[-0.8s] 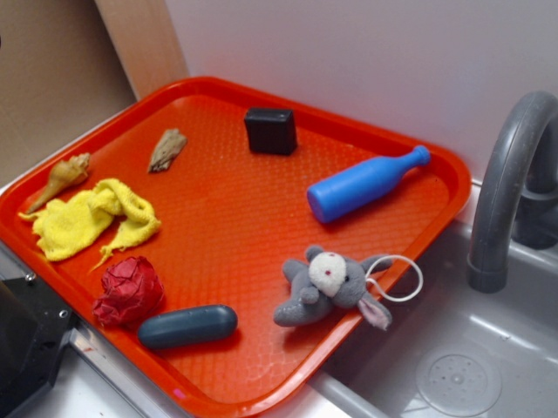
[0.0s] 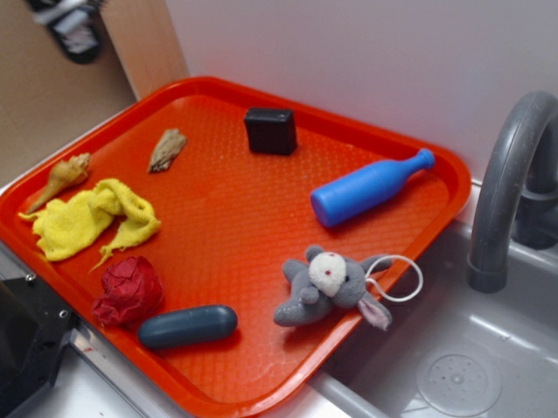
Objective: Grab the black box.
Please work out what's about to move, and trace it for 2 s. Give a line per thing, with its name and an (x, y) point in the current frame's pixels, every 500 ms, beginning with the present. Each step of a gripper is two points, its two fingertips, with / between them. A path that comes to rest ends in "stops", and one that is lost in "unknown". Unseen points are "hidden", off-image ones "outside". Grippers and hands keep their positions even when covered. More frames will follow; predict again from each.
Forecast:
robot gripper: (85, 59)/(91, 22) (175, 96)/(174, 56) (248, 129)/(245, 88) (267, 149)/(269, 115) (267, 159)/(272, 131)

